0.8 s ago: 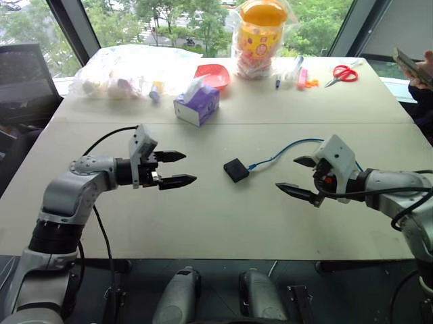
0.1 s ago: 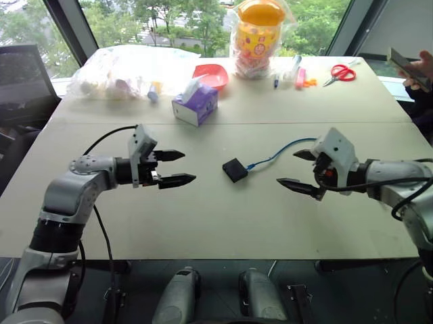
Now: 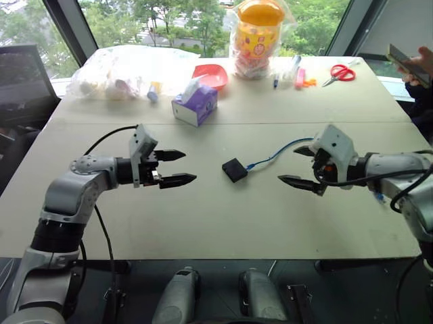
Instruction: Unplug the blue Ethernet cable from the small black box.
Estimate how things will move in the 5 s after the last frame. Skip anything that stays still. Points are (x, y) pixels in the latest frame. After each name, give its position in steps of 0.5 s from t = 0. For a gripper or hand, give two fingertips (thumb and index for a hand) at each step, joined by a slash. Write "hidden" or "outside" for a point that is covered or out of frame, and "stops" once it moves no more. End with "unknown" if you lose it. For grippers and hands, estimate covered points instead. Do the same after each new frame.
small black box: (235, 170) (232, 170) (228, 169) (221, 161) (216, 153) (210, 149) (204, 152) (204, 153) (206, 159) (204, 161) (203, 165)
blue Ethernet cable: (318, 142) (315, 142) (311, 142) (308, 144) (307, 148) (302, 152) (293, 157) (291, 160) (294, 163) (296, 164) (298, 169)
smartphone: (409, 65) (405, 60) (400, 55) (399, 56) (402, 58) (404, 60) (405, 61) stops
left gripper: (186, 155)/(197, 177) (186, 155)/(197, 177) (185, 155)/(198, 177) (196, 151)/(205, 168) (210, 146)/(214, 157) (215, 145)/(216, 151) (209, 149)/(210, 155) (210, 152)/(210, 158) (212, 158)/(211, 163) (210, 161)/(210, 166) (209, 165)/(208, 171)
right gripper: (293, 151)/(277, 177) (269, 156)/(261, 173) (244, 162)/(246, 169) (241, 157)/(241, 162) (238, 150)/(238, 155) (234, 144)/(234, 159) (229, 146)/(224, 173) (219, 155)/(212, 167) (222, 161)/(215, 175) (222, 163)/(217, 175) (220, 168)/(216, 175)
human hand: (422, 48)/(396, 67) (417, 44)/(392, 62) (411, 39)/(387, 56) (410, 43)/(387, 59) (412, 47)/(390, 63) (413, 50)/(392, 65) (414, 49)/(392, 65) (412, 47)/(392, 64) (408, 50)/(393, 66) stops

